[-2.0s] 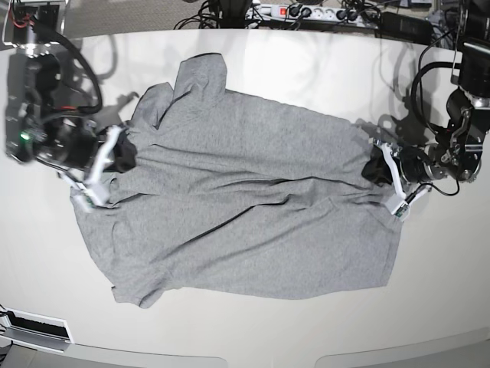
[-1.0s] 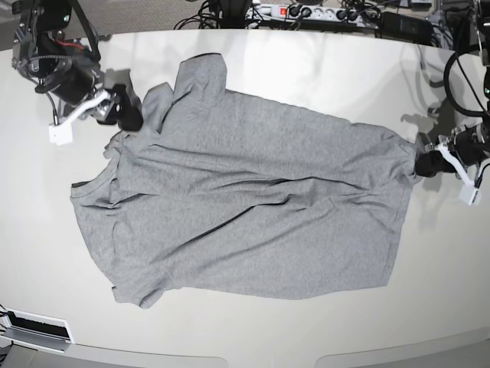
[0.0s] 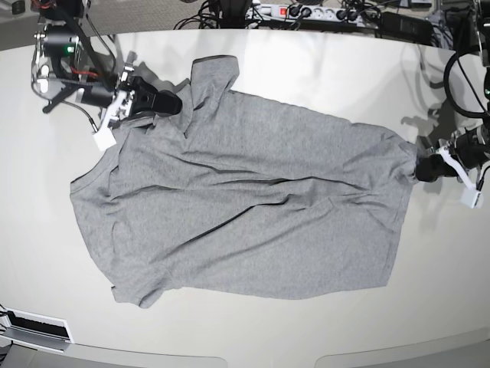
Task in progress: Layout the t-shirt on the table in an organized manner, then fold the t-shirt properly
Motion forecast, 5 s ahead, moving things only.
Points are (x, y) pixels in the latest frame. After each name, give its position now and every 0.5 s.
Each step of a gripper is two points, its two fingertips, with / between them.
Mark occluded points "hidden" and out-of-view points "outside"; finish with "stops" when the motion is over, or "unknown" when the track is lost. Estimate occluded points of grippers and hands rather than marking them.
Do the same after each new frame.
grey t-shirt: (234, 195) (232, 192) (230, 177) (233, 174) (234, 173) (232, 173) (236, 170) (243, 161) (252, 146) (250, 155) (245, 169)
robot's left gripper: (425, 174)/(425, 174) (431, 174)/(430, 174) (436, 175)/(436, 175) (448, 147)/(445, 148) (439, 117)/(426, 120) (387, 105)/(379, 105) (413, 123)/(412, 122) (430, 116)/(429, 115) (443, 95)/(442, 94) (452, 133)/(451, 133) (448, 154)/(447, 154)
robot's right gripper: (178, 106)/(177, 105) (145, 90)/(144, 91) (93, 91)/(91, 93) (103, 91)/(101, 93) (107, 94)/(105, 95) (107, 94)/(105, 95) (108, 97)/(106, 98) (107, 90)/(105, 92) (105, 51)/(103, 53) (114, 74)/(112, 76) (125, 98)/(122, 101)

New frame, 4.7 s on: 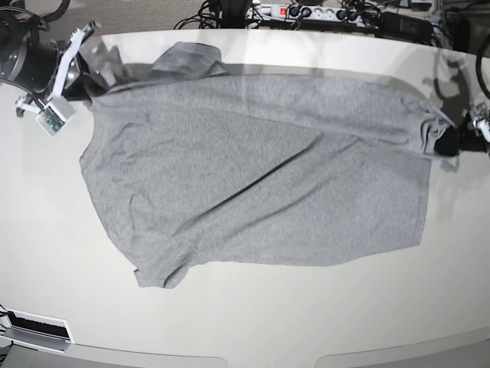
grey t-shirt: (245, 165) (246, 171) (244, 176) (243, 181) (243, 181) (243, 181) (243, 182) (243, 184) (245, 187) stops
robot's left gripper: (445, 144)/(444, 144) (449, 154)/(448, 154) (444, 170)/(440, 170) (452, 190)/(438, 188) (452, 190)/(438, 189) (452, 190)/(438, 188) (452, 190)/(438, 188) (452, 190)/(438, 188) (452, 190)/(438, 188) (451, 187)/(437, 185) (459, 190)/(446, 188)
robot's right gripper: (112, 89)/(110, 91) (125, 114)/(123, 116) (120, 130)/(118, 132) (130, 150)/(117, 163) (164, 83)/(143, 98) (188, 73)/(164, 81) (203, 89)/(180, 96) (195, 106)/(193, 107) (175, 178)/(172, 179) (172, 190)/(170, 191) (154, 212)/(140, 213)

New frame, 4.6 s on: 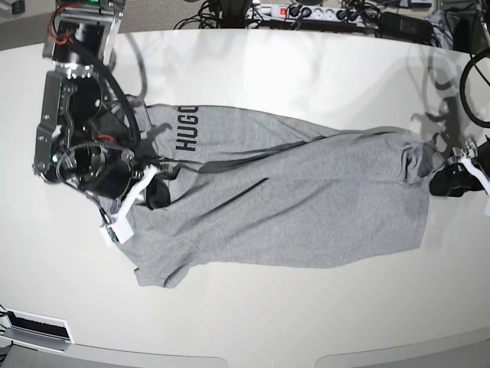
robot's left gripper: (451, 187)/(438, 185) (462, 190)/(448, 188) (471, 190)/(458, 188) (475, 178)/(462, 178) (462, 173)/(448, 173) (458, 161)/(444, 164) (421, 163)/(407, 165) (436, 174)/(424, 176) (409, 181)/(409, 181) (390, 174)/(390, 174) (390, 174)/(390, 173)
robot's right gripper: (171, 201)/(169, 202) (142, 213)/(125, 212) (158, 222)/(142, 228) (112, 176)/(96, 181) (119, 128)/(93, 132) (128, 125)/(106, 126) (131, 124)/(109, 125) (129, 132)/(109, 133) (94, 152)/(92, 152) (78, 138)/(56, 145) (105, 143)/(104, 143)

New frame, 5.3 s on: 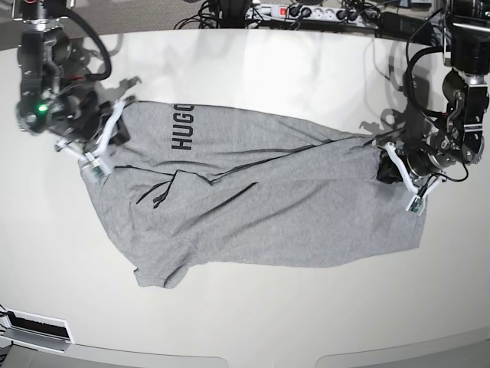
grey t-shirt: (239, 185) (244, 180) (243, 154) (241, 133) (240, 125) (240, 120) stops
robot's left gripper: (391, 174)/(391, 174) (393, 156)/(392, 156) (391, 113)/(390, 112) (392, 85)/(392, 85) (402, 79)/(402, 79) (410, 88)/(410, 88) (484, 166)/(484, 166) (469, 131)/(460, 142) (428, 155)/(415, 163) (403, 191)/(401, 192) (437, 199)/(436, 199)
robot's right gripper: (132, 140)/(131, 140) (142, 122)/(142, 123) (135, 70)/(134, 71) (119, 63)/(118, 63) (104, 60)/(104, 61) (100, 82)/(99, 83) (99, 87)/(98, 88) (100, 88)/(99, 88) (102, 91)/(101, 92) (103, 93)/(102, 94) (105, 96)/(104, 96)

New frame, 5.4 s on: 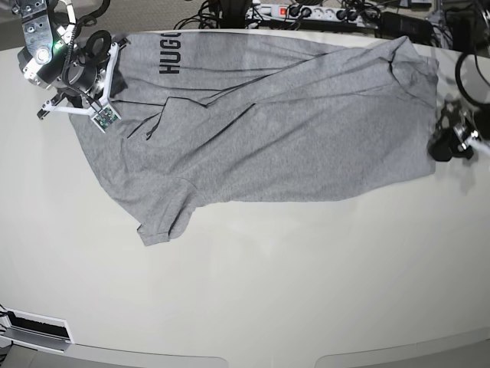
grey t-shirt: (240, 120) (240, 120) (240, 120) (241, 120) (243, 120) (243, 120) (243, 120) (247, 152) (238, 151) (227, 140) (224, 133)
robot's left gripper: (447, 140)/(437, 149) (407, 137)/(398, 146) (399, 170)/(390, 175) (401, 172)/(401, 173) (409, 174)/(408, 175) (409, 175)/(408, 175) (407, 174)/(407, 174) (418, 217)/(418, 218) (420, 200)/(420, 200) (407, 180)/(407, 180) (407, 151)/(407, 151)
robot's right gripper: (105, 96)/(104, 97) (107, 100)/(106, 101) (107, 100)/(106, 101) (112, 160)/(111, 161) (107, 205)/(91, 206) (132, 193)/(120, 189) (127, 191)/(125, 191) (104, 228)/(102, 229) (98, 203)/(97, 204) (91, 205)/(89, 205) (100, 173)/(98, 174)

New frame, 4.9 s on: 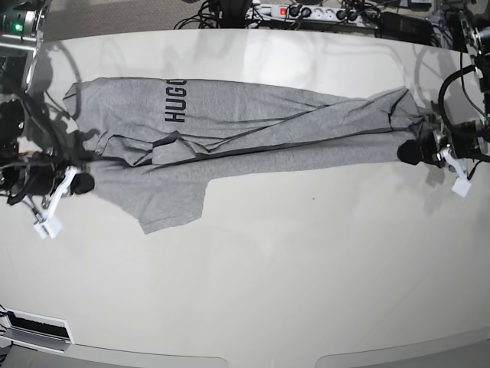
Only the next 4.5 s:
grey t-shirt: (224, 133) (224, 132) (224, 132) (225, 132) (224, 135) (234, 125) (243, 126) stops
robot's left gripper: (406, 150)/(406, 150) (412, 146)/(403, 153) (412, 139)/(404, 146) (413, 139)/(404, 146) (413, 139)/(404, 146) (413, 139)/(404, 146) (416, 141)/(407, 148) (460, 161)/(455, 170) (481, 140)/(477, 150) (455, 124)/(446, 134)
robot's right gripper: (95, 187)/(93, 188) (84, 182)/(67, 188) (115, 228)/(93, 228) (168, 198)/(148, 196) (169, 224)/(168, 224) (165, 127)/(163, 129) (138, 111)/(136, 112) (98, 152)/(77, 160) (140, 142)/(139, 142) (137, 115)/(136, 116)

